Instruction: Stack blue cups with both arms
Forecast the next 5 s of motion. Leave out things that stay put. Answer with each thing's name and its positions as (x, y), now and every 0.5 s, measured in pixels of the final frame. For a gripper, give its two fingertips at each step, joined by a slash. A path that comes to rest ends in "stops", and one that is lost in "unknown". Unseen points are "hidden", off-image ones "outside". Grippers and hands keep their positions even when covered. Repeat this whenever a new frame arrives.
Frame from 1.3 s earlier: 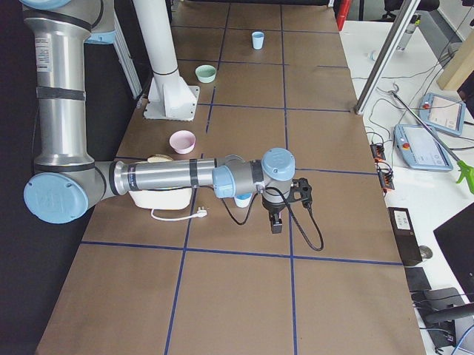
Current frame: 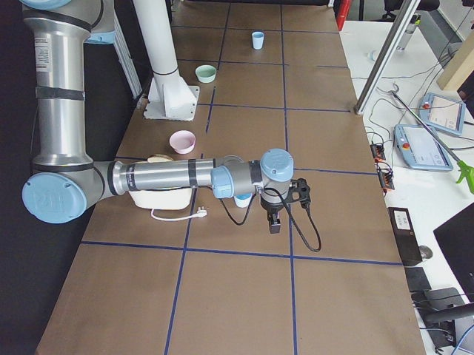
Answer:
light blue cup: (258, 41) (258, 41) (258, 41) (258, 41) (258, 41) (258, 41) (258, 48) (259, 67) (259, 83) (256, 94) (254, 97)
left gripper: outside outside outside (258, 29)/(257, 27) (258, 32)/(257, 30) (258, 35)/(258, 33) (259, 45)/(258, 43) (260, 63)/(259, 61) (260, 80)/(259, 78) (257, 91)/(256, 89) (255, 94)/(254, 92)

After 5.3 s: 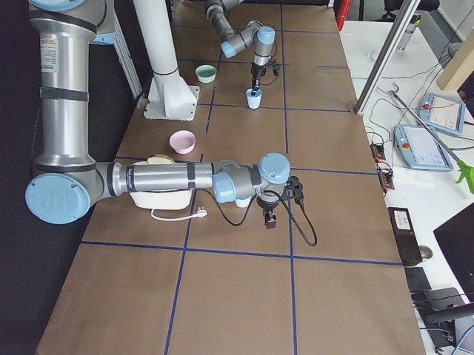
light blue cup: (243, 197) (243, 197) (243, 197) (243, 197) (243, 197) (243, 192) (244, 182) (245, 173) (246, 149) (248, 121) (250, 92)
left gripper: (254, 95)/(253, 93) (255, 97)/(254, 94) (256, 98)/(255, 94) (260, 92)/(258, 87) (266, 77)/(264, 73) (269, 68)/(266, 64) (269, 64)/(266, 59) (268, 60)/(265, 55) (268, 57)/(265, 53) (268, 55)/(265, 51) (268, 53)/(265, 49)
right gripper: (271, 228)/(270, 221) (271, 226)/(269, 220) (272, 224)/(269, 218) (267, 221)/(264, 215) (256, 217)/(254, 210) (251, 209)/(249, 202) (251, 198)/(249, 192) (251, 186)/(249, 182) (252, 160)/(250, 156) (252, 128)/(251, 125) (253, 96)/(251, 94)

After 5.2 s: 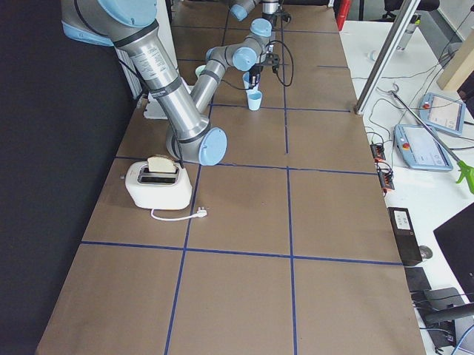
light blue cup: (250, 83) (252, 84) (253, 85) (254, 88) (255, 96) stops
right gripper: (253, 86)/(252, 84) (254, 87)/(253, 85) (254, 88)/(254, 86) (255, 90)/(255, 87) (256, 93)/(256, 90) (268, 128)/(266, 126) (284, 171)/(279, 170) (293, 208)/(287, 209) (291, 232)/(284, 231) (290, 244)/(284, 241) (295, 233)/(289, 230)

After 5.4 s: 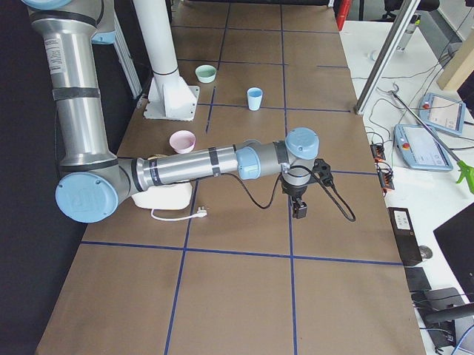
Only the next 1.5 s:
right gripper: (301, 217)/(295, 215) (294, 227)/(288, 226) (290, 236)/(285, 233) (287, 242)/(282, 239)

